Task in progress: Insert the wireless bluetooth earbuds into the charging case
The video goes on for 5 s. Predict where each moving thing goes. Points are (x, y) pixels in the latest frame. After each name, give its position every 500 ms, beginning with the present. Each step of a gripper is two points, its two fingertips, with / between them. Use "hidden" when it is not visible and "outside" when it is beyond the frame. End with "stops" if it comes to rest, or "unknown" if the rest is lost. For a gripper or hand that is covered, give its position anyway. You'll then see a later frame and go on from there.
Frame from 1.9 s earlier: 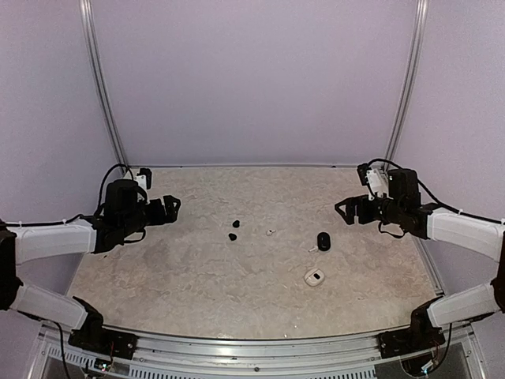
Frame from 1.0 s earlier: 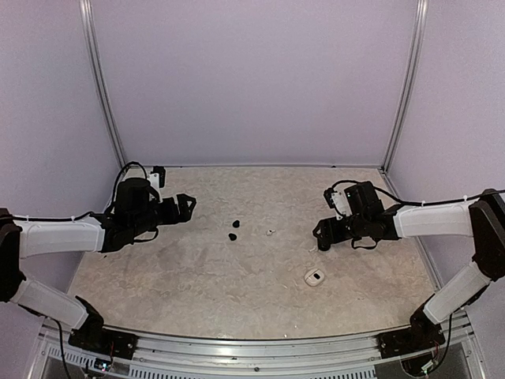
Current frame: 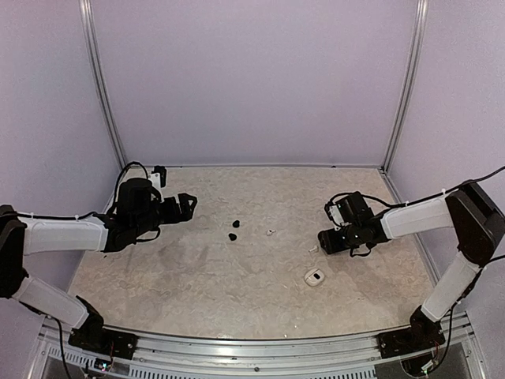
black charging case: (324, 241) (324, 240) (321, 221) (299, 215) (274, 225) (267, 232) (270, 236) (266, 232) (259, 230) (253, 228) (254, 229)
robot's left gripper: (170, 203)/(196, 200) (175, 203)/(200, 201) (183, 203)/(206, 203) (208, 211)/(224, 212) (247, 224)/(255, 225) (265, 235)/(270, 236) (268, 234)/(270, 235) (255, 228)/(258, 231) (248, 225)/(249, 229) (240, 221)/(241, 227) (241, 223)/(241, 232)
robot's right gripper: (321, 244)/(335, 240) (320, 245)/(333, 240) (321, 231)/(331, 226) (292, 218)/(300, 207) (279, 240)/(286, 224) (275, 249)/(281, 232) (275, 252)/(289, 217) (289, 249)/(313, 210) (286, 249)/(307, 211) (285, 245)/(292, 215) (271, 246)/(270, 227)

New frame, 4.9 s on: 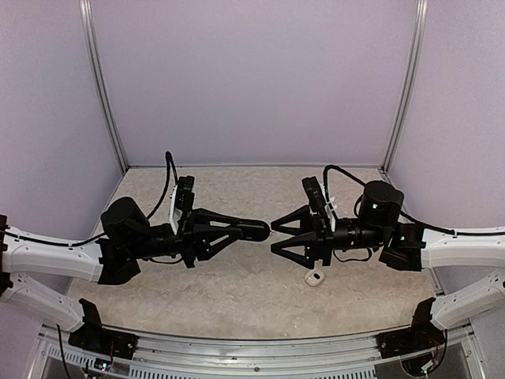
black charging case: (253, 230) (255, 225) (253, 222) (251, 220) (250, 220) (249, 220) (250, 226) (249, 233) (251, 236) (269, 226) (274, 231)
robot's left gripper: (240, 223)/(240, 232) (244, 220)/(245, 228) (242, 217)/(243, 225) (239, 216)/(240, 225) (239, 216)/(239, 224) (239, 216)/(240, 225) (236, 214)/(240, 230) (243, 216)/(248, 228) (239, 206)/(245, 217) (219, 192)/(228, 201) (247, 216)/(252, 233)
robot's right gripper: (273, 247)/(273, 226) (263, 245)/(261, 229) (258, 238)/(256, 226) (252, 235)/(251, 224) (251, 233)/(250, 223) (252, 231)/(250, 223) (253, 236)/(252, 228) (253, 243)/(253, 235) (253, 249)/(253, 240) (273, 238)/(274, 231) (277, 242)/(277, 234)

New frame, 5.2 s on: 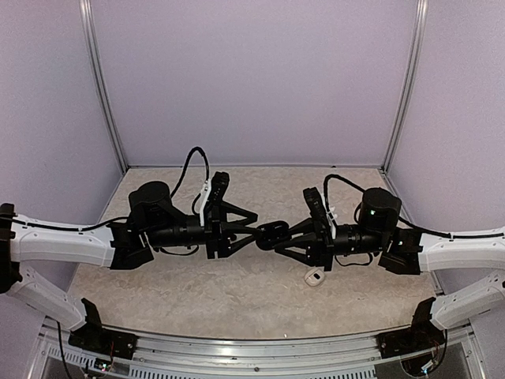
black charging case: (273, 235) (280, 231) (295, 221) (297, 226) (298, 236) (298, 239) (299, 239) (300, 239) (301, 240) (295, 240) (273, 254)
black earbud: (236, 224) hidden (236, 224) (236, 224) (236, 224) (237, 225) (238, 225) (240, 226) (236, 230) (238, 202) (258, 241)
robot's left gripper: (256, 217)/(261, 233) (251, 207)/(259, 222) (217, 185)/(229, 189) (220, 216)/(231, 219) (223, 210)/(232, 212) (228, 220)/(235, 222) (233, 221)/(239, 222) (241, 223)/(243, 224) (237, 227)/(238, 227) (237, 197)/(238, 198) (255, 241)/(256, 243)
robot's right gripper: (276, 248)/(276, 240) (277, 245)/(278, 237) (298, 229)/(300, 223) (301, 236)/(302, 229) (301, 248)/(301, 240) (303, 250)/(302, 243) (303, 250)/(303, 243) (304, 250)/(304, 242) (305, 251)/(304, 243) (302, 252)/(301, 243) (279, 268)/(277, 258)

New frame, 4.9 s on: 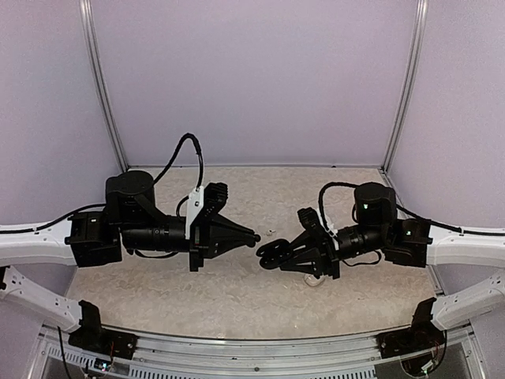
black charging case: (273, 253) (270, 257) (269, 257) (269, 258) (269, 258) (268, 257) (275, 253) (283, 247) (286, 246) stops
black earbud: (256, 238) (267, 256) hidden hidden hidden (274, 259) (280, 255) (288, 250) (292, 249) stops
robot's left gripper: (252, 234)/(252, 236) (266, 253)/(267, 255) (271, 254)/(271, 256) (277, 255)/(277, 258) (277, 252)/(279, 261) (266, 237)/(269, 253) (221, 209)/(230, 220) (219, 223)/(229, 228) (235, 232)/(243, 235) (222, 221)/(232, 223) (230, 228)/(240, 230)
robot's right gripper: (281, 266)/(279, 256) (275, 269)/(274, 259) (274, 269)/(273, 259) (274, 271)/(273, 261) (274, 271)/(273, 262) (273, 269)/(272, 260) (282, 261)/(282, 252) (288, 259)/(288, 251) (292, 258)/(292, 249) stops

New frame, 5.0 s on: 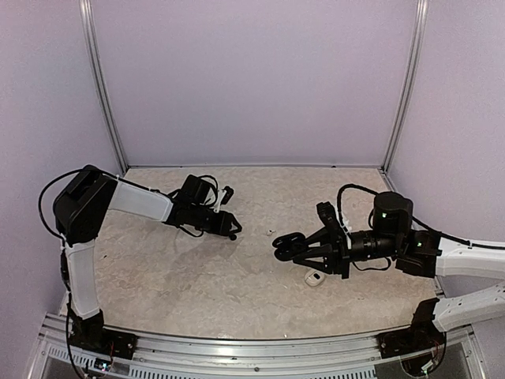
black earbud: (232, 237) (237, 244) (246, 249) (246, 249) hidden hidden hidden hidden (241, 242) (241, 234) (243, 218)
robot's left gripper: (230, 228)/(240, 230) (231, 244)/(241, 246) (231, 237)/(240, 240) (244, 247)/(251, 250) (250, 251)/(257, 254) (247, 248)/(255, 251) (245, 244)/(252, 246) (243, 242)/(247, 243) (240, 239)/(242, 239) (235, 239)/(236, 239) (238, 214)/(238, 215)

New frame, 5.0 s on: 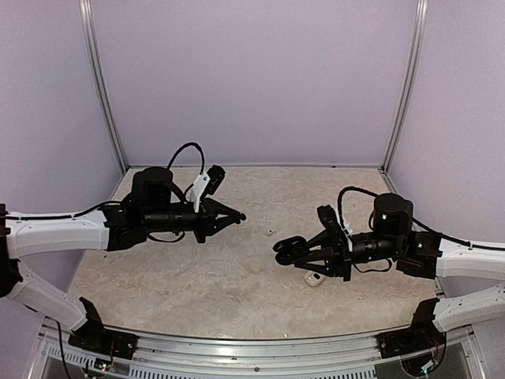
black charging case: (290, 250) (286, 252) (282, 258) (279, 257) (279, 259) (280, 258) (280, 257) stops
black earbud: (295, 253) (292, 254) (287, 260) (285, 259) (285, 261) (285, 259) (286, 258) stops
black earbud: (242, 217) (255, 238) (270, 261) stops
robot's left gripper: (238, 215)/(239, 216) (245, 235)/(245, 236) (265, 260)/(265, 262) (270, 260)/(270, 261) (270, 260)/(270, 261) (269, 260)/(269, 262) (270, 260)/(270, 261) (268, 256)/(269, 265) (254, 244)/(256, 255) (265, 257)/(266, 264) (268, 258)/(270, 270)
robot's right gripper: (295, 261)/(295, 253) (291, 263)/(290, 255) (288, 271)/(286, 261) (285, 270)/(283, 260) (286, 271)/(283, 261) (286, 270)/(284, 260) stops

